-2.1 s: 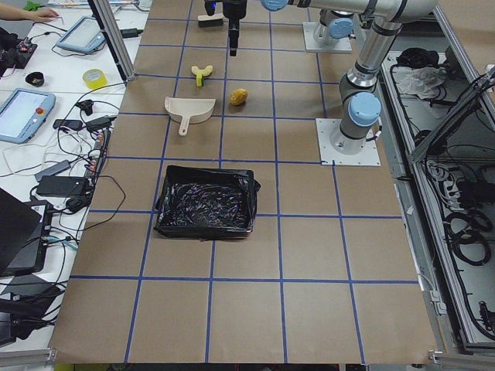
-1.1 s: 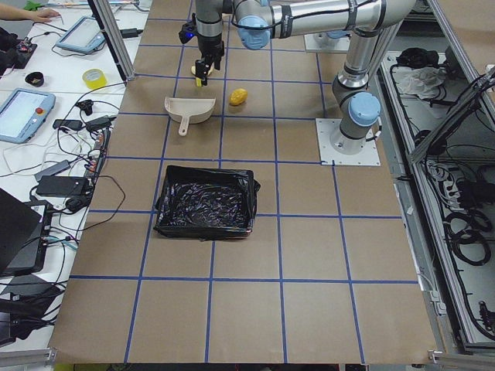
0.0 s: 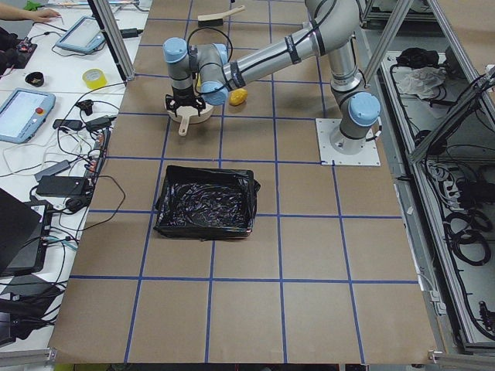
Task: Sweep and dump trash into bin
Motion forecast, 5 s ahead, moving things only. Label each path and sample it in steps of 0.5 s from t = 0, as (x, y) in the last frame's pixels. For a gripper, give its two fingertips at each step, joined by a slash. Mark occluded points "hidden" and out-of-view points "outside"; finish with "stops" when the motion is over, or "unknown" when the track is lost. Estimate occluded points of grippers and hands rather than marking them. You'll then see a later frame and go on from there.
beige hand brush with black bristles: (215, 19) (215, 19) (215, 19) (215, 19) (215, 19) (213, 23) (211, 29) (209, 35) (209, 42) (209, 51) (209, 58)
robot's left gripper: (178, 116)/(198, 115) (173, 122)/(193, 122) (177, 125)/(196, 125) (178, 126)/(196, 124) (179, 125)/(197, 124) (181, 125)/(197, 124) (189, 125)/(191, 125) stops
robot's right gripper: (233, 6)/outside (234, 13)/(228, 7) (238, 17)/(232, 11) (238, 18)/(235, 15) (237, 18)/(236, 16) (235, 18)/(234, 16) (232, 27)/(233, 25) (231, 37)/(232, 36) (232, 43)/(232, 42) (230, 53)/(231, 52) (229, 63)/(231, 62)

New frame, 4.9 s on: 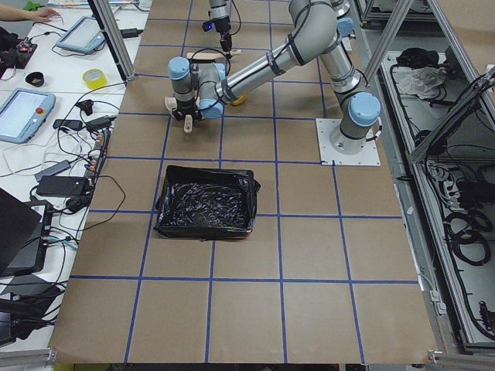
beige dustpan: (189, 110) (189, 109) (189, 108) (189, 108) (190, 111) (191, 113) (198, 116) (214, 120) (222, 121) stops
beige hand brush with black bristles: (209, 58) hidden hidden hidden hidden hidden (209, 64) (229, 64) (240, 69) (247, 78) (246, 85)
robot's left gripper: (190, 124)/(192, 124) (190, 124)/(192, 124) (189, 122)/(191, 122) (189, 119)/(191, 119) (189, 119)/(191, 119) (188, 123)/(190, 123) (195, 134)/(197, 134) (215, 136)/(217, 136) (225, 137)/(227, 137) stops
robot's right gripper: (230, 61)/(231, 60) (227, 76)/(229, 74) (227, 90)/(229, 89) (225, 97)/(228, 95) (223, 95)/(226, 93) (220, 84)/(223, 83) (228, 69)/(231, 67) (250, 68)/(252, 65) (267, 77)/(268, 74) (268, 84)/(269, 82) (263, 90)/(264, 88)

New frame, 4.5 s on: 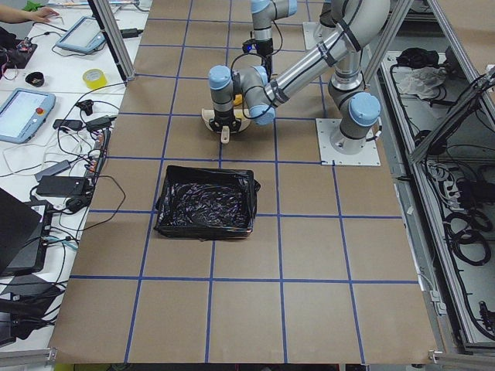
beige dustpan: (226, 121) (226, 121) (226, 121) (226, 121) (223, 120) (218, 119) (211, 118) (204, 125) (198, 138) (206, 163) (218, 191)
beige hand brush with black bristles: (247, 78) (246, 85) (245, 93) (244, 100) hidden hidden (207, 27) (205, 20) (200, 8) stops
orange-yellow potato-shaped lump: (238, 97) hidden hidden hidden hidden hidden (198, 106) (193, 113) (185, 128) (192, 155) (201, 184)
pale yellow croissant: (231, 114) (231, 114) (231, 114) (231, 114) hidden hidden (203, 117) (199, 126) (192, 143) (199, 169) (208, 198)
robot's left gripper: (226, 136)/(228, 136) (226, 135)/(228, 135) (226, 135)/(228, 135) (226, 135)/(228, 135) (225, 134)/(227, 134) (220, 134)/(223, 134) (215, 136)/(217, 136) (210, 139)/(212, 138) (207, 159)/(210, 159) (212, 194)/(214, 193) (226, 221)/(229, 221)
robot's right gripper: (268, 84)/(269, 82) (263, 90)/(264, 88) (263, 98)/(264, 96) (260, 106)/(262, 104) (257, 107)/(259, 105) (253, 99)/(256, 97) (238, 59)/(240, 57) (226, 19)/(228, 18) (223, 12)/(224, 11) stops

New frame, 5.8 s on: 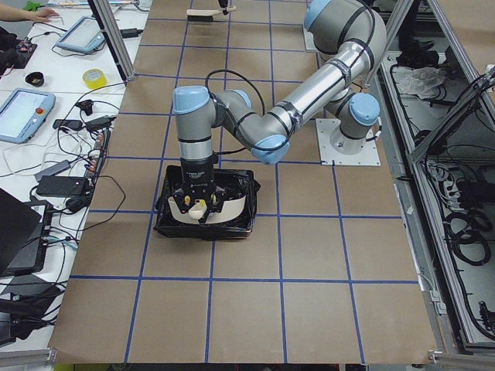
beige dustpan: (207, 209) (203, 204) (197, 182) (188, 149) (179, 116) (178, 107) (182, 108) (186, 112) stops
small yellow sponge: (200, 203) (205, 215) (207, 220) stops
robot's left gripper: (202, 224)/(205, 224) (195, 215)/(198, 215) (193, 204)/(196, 204) (184, 167)/(187, 167) (174, 133)/(177, 133) (175, 125)/(178, 125) (180, 124)/(182, 124) (184, 126)/(186, 127) (183, 128)/(188, 128) (176, 121)/(192, 123) (178, 104)/(196, 101)
robot's right gripper: (226, 18)/(227, 16) (227, 18)/(228, 16) (228, 18)/(228, 17) (227, 20)/(228, 19) (227, 20)/(228, 19) (226, 19)/(228, 17) (224, 15)/(227, 12) outside outside outside outside

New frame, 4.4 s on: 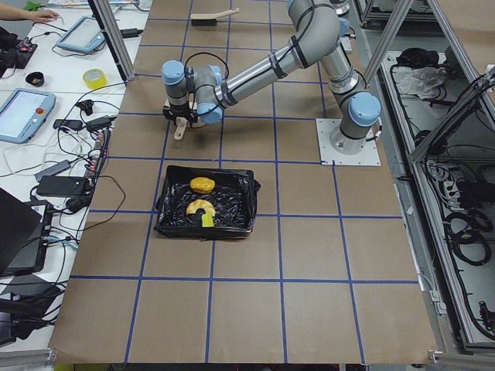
robot's left gripper: (177, 124)/(191, 126) (176, 110)/(194, 109) (186, 91)/(203, 84) (204, 72)/(214, 58) (216, 60)/(223, 45) (218, 62)/(224, 47) (219, 64)/(224, 49) (219, 66)/(224, 50) stops

